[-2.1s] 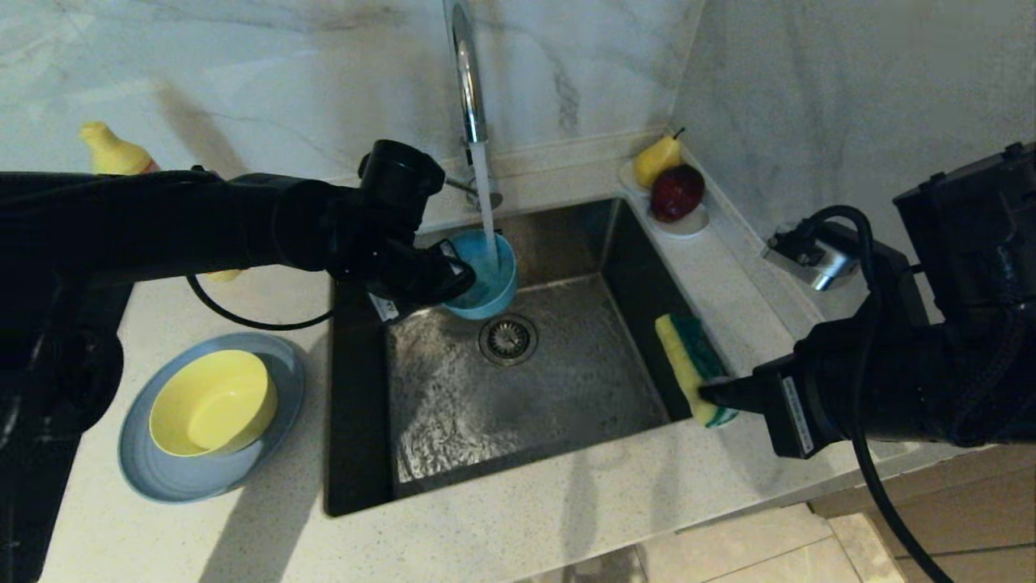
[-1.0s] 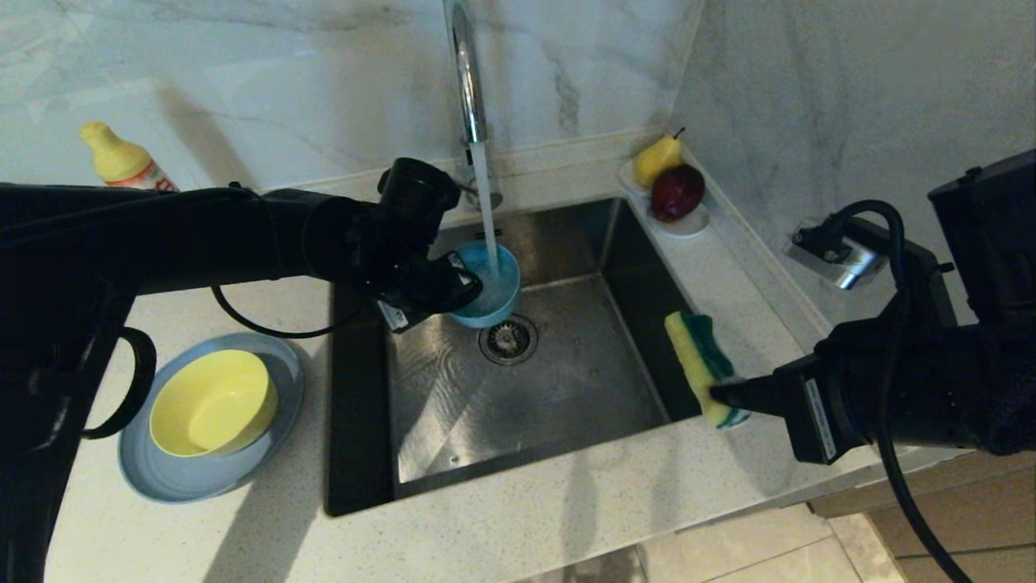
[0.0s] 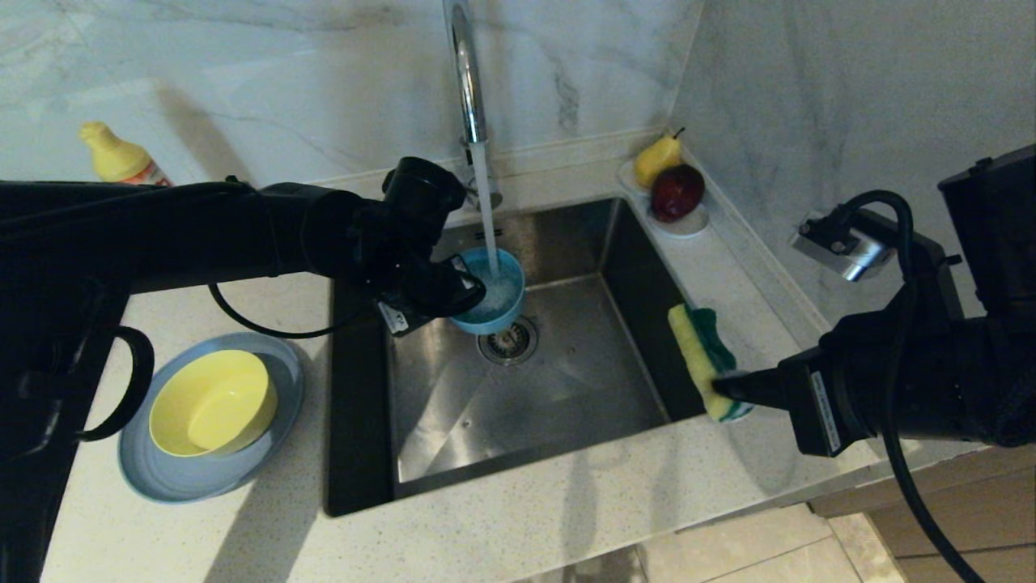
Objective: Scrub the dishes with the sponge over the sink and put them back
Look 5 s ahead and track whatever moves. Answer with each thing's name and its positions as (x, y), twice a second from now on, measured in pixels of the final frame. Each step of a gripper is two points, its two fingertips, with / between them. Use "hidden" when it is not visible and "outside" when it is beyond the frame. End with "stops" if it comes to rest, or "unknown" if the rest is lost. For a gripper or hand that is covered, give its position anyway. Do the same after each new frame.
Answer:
blue bowl: (482, 291) (439, 246) (395, 201) (370, 160) (358, 121) (351, 119) (354, 160) (357, 201) (376, 257) (383, 278) (384, 306)
robot's left gripper: (446, 309)/(448, 308) (418, 287)/(420, 286) (345, 226)/(347, 225) (316, 156)/(319, 155) (312, 126)/(315, 125) (303, 114)/(306, 113) (310, 162)/(313, 162) (311, 193)/(314, 192) (334, 247)/(337, 248) (344, 279)/(346, 279) (343, 296)/(345, 296)

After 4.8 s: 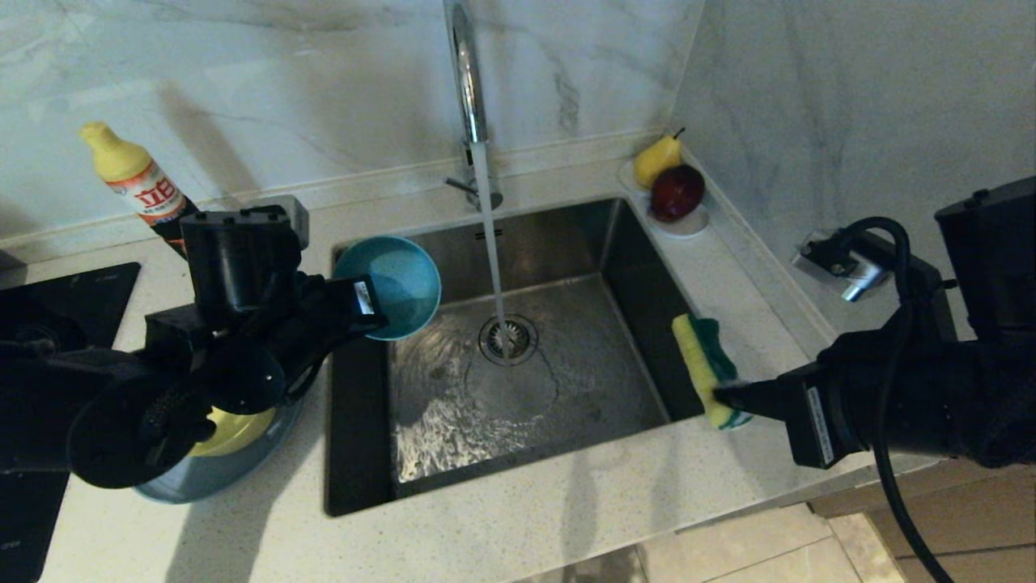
blue bowl: (387, 288) (381, 336) (395, 439) (423, 394) (447, 361) (462, 350) (473, 360) (482, 372) (483, 380) (482, 384) (481, 390)
yellow and green sponge: (711, 371) (721, 377) (701, 376) (612, 379) (541, 387) (504, 403) (496, 416) (490, 425) (490, 414) (499, 390) (505, 377)
robot's left gripper: (344, 287)/(347, 286) (340, 351)/(343, 350) (359, 436)/(361, 436) (386, 381)/(389, 381) (401, 378)/(404, 378) (406, 360)/(408, 360) (419, 363)/(421, 363) (427, 371)/(429, 371) (435, 375)/(437, 375) (423, 383)/(426, 383) (422, 397)/(425, 396)
robot's right gripper: (713, 402)/(715, 401) (727, 410)/(728, 409) (710, 413)/(711, 413) (625, 390)/(626, 389) (529, 421)/(531, 421) (491, 434)/(493, 434) (484, 449)/(486, 448) (473, 459)/(475, 459) (461, 448)/(463, 448) (494, 401)/(496, 401) (516, 364)/(517, 364)

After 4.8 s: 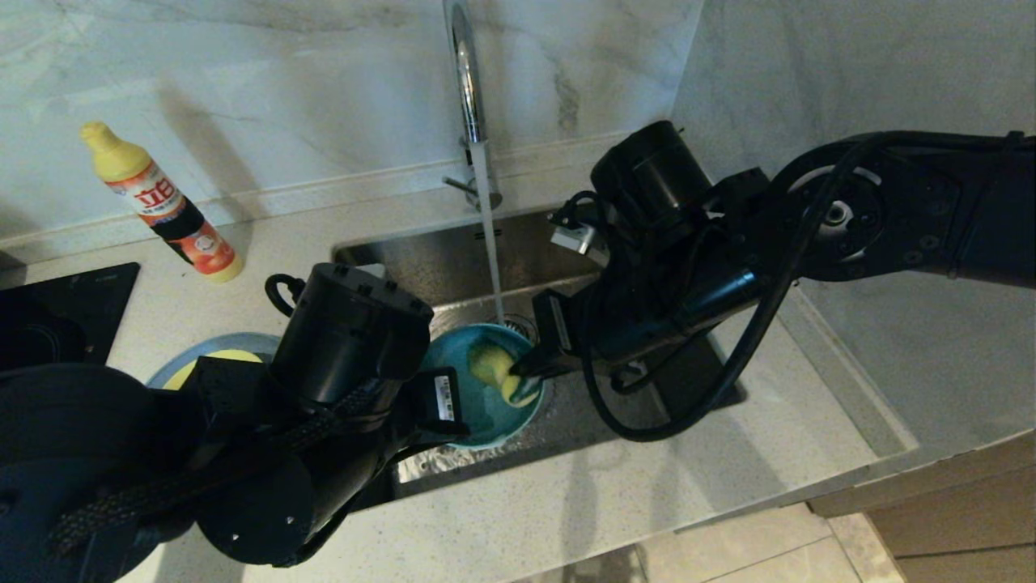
blue bowl: (481, 385) (482, 398) (483, 410) (477, 410) (466, 404) (453, 398) (442, 375) (443, 347) (461, 325) (473, 307) (466, 296)
yellow and green sponge: (507, 374) (503, 380) (499, 386) (507, 389) (517, 386) (537, 377) (583, 360) (625, 343) (656, 342) (673, 337) (673, 341)
robot's left gripper: (422, 386)/(425, 386) (428, 413)/(431, 413) (433, 408)/(436, 408) (422, 398)/(424, 398) (417, 395)/(420, 395) (403, 394)/(406, 394) (390, 378)/(392, 378) (408, 365)/(410, 364) (431, 344)/(432, 343) (447, 335)/(449, 334) (440, 332)/(441, 331)
robot's right gripper: (511, 378)/(513, 379) (514, 350)/(516, 351) (491, 380)/(493, 380) (500, 411)/(501, 411) (526, 399)/(528, 399) (533, 388)/(534, 388) (559, 371)/(561, 371) (629, 361)/(630, 361) (655, 354)/(657, 355) (677, 351)/(678, 352) (666, 358)/(667, 358)

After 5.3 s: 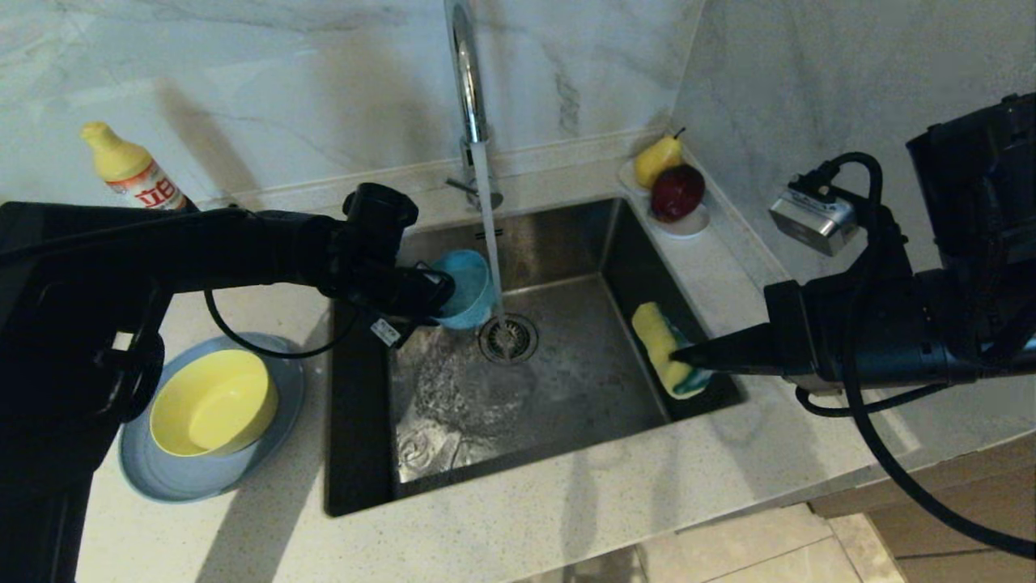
blue bowl: (458, 290) (475, 286) (483, 286) (489, 302) (462, 267) (436, 231) (410, 198) (400, 164) (400, 142) (397, 150) (398, 179)
yellow and green sponge: (672, 350) (685, 355) (693, 358) (698, 361) (699, 362) (700, 362) (701, 364) (701, 361) (698, 358) (690, 355) (688, 353)
robot's left gripper: (438, 320)/(439, 319) (453, 318)/(454, 316) (460, 314)/(462, 312) (462, 332)/(464, 331) (435, 337)/(437, 336) (399, 271)/(401, 270) (372, 210)/(373, 210) (360, 163)/(362, 163) (354, 135)/(356, 135) (349, 139)/(352, 139) (354, 162)/(356, 162)
robot's right gripper: (669, 367)/(670, 367) (682, 373)/(683, 373) (692, 377)/(693, 377) (695, 382)/(696, 382) (697, 380)/(697, 380) (700, 385)/(701, 386) (704, 385)/(705, 385) (702, 382)/(703, 382) (697, 376)/(697, 376) (689, 373)/(690, 373) (685, 369)/(686, 370)

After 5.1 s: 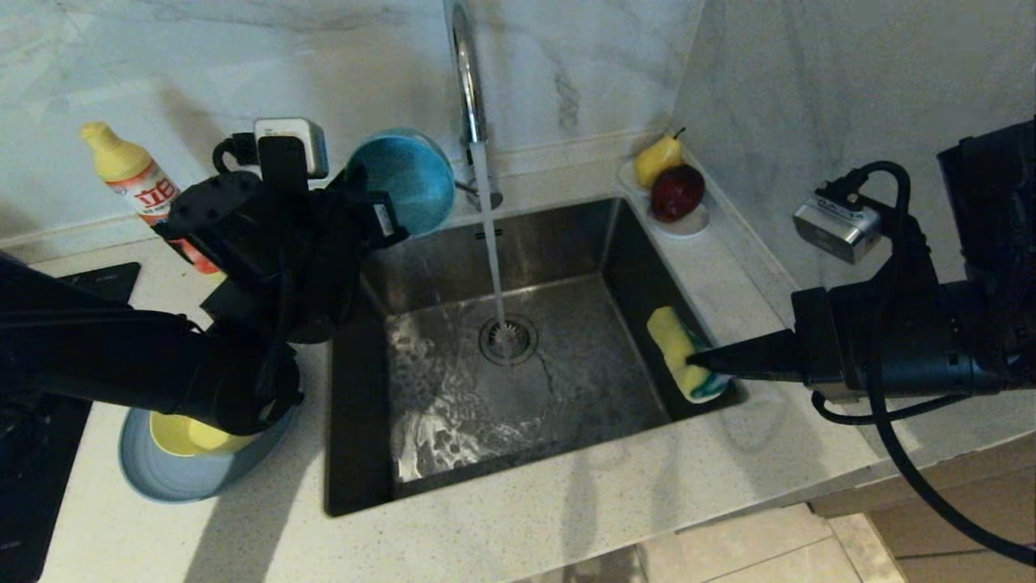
blue bowl: (398, 183) (375, 222) (287, 226) (151, 230) (41, 268) (27, 316) (31, 340) stops
yellow and green sponge: (688, 353) (696, 364) (701, 373) (703, 380) (701, 390) (695, 408) (698, 408) (701, 407) (705, 417) stops
robot's left gripper: (355, 172)/(358, 172) (337, 225)/(339, 225) (255, 262)/(257, 261) (92, 262)/(95, 261) outside outside outside outside outside/(7, 345) outside/(9, 281) (73, 261)/(74, 261)
robot's right gripper: (686, 371)/(687, 372) (694, 383)/(695, 383) (702, 393)/(703, 394) (704, 398)/(705, 399) (703, 407)/(704, 408) (695, 431)/(696, 431) (699, 429)/(700, 429) (702, 429)/(703, 429) (707, 439)/(708, 439) stops

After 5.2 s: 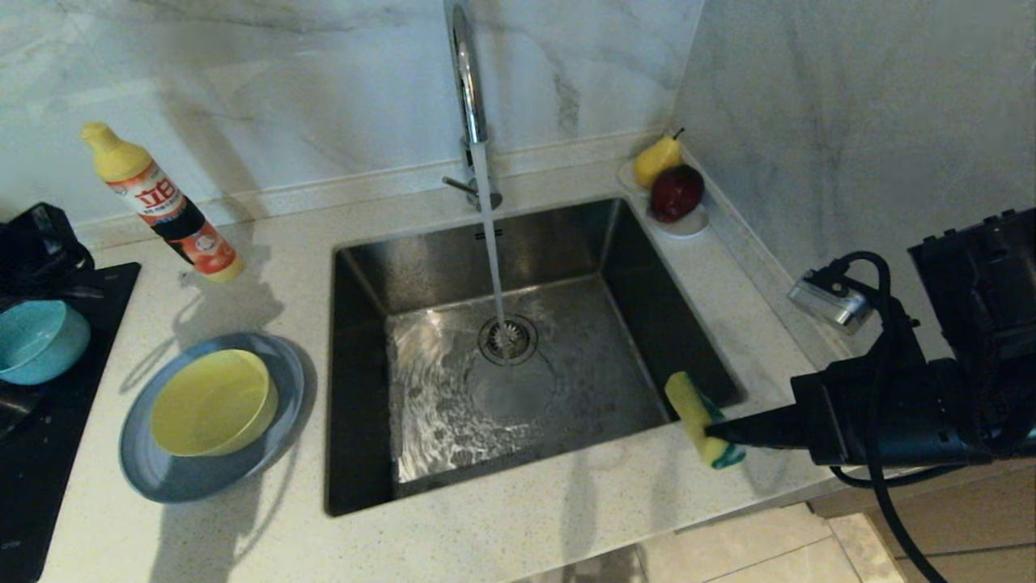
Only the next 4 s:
yellow bowl: (214, 403) (214, 403) (214, 403) (214, 403) (214, 403) (214, 403) (221, 379) (220, 365) (170, 299)
robot's left gripper: (103, 293)/(105, 292) (115, 372)/(170, 349) (118, 404)/(199, 372) (125, 416)/(214, 384) (139, 411)/(227, 378) (160, 413)/(231, 386) (187, 395)/(189, 395) (180, 385)/(181, 384) (120, 325)/(121, 325)

